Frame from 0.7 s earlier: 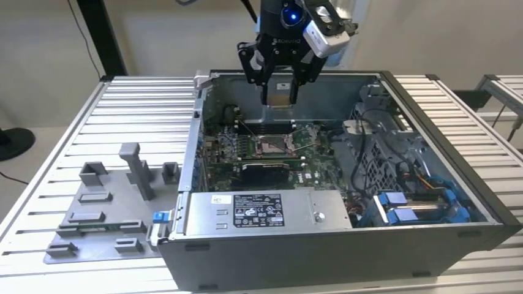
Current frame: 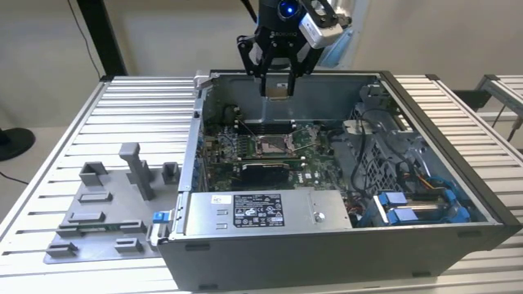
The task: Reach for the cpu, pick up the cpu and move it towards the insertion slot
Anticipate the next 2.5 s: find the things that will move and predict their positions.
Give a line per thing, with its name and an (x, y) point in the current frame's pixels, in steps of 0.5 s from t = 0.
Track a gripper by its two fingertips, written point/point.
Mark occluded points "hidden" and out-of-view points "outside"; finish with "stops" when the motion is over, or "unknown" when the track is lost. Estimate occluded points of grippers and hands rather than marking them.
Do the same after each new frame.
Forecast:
square cpu chip: (277, 93) (280, 90) (282, 88) (282, 86) (281, 83) (280, 81)
gripper: (280, 94)/(280, 94) (281, 90)/(281, 90) (285, 89)/(285, 89) (284, 87)/(284, 87) (284, 84)/(284, 84) (283, 82)/(283, 82)

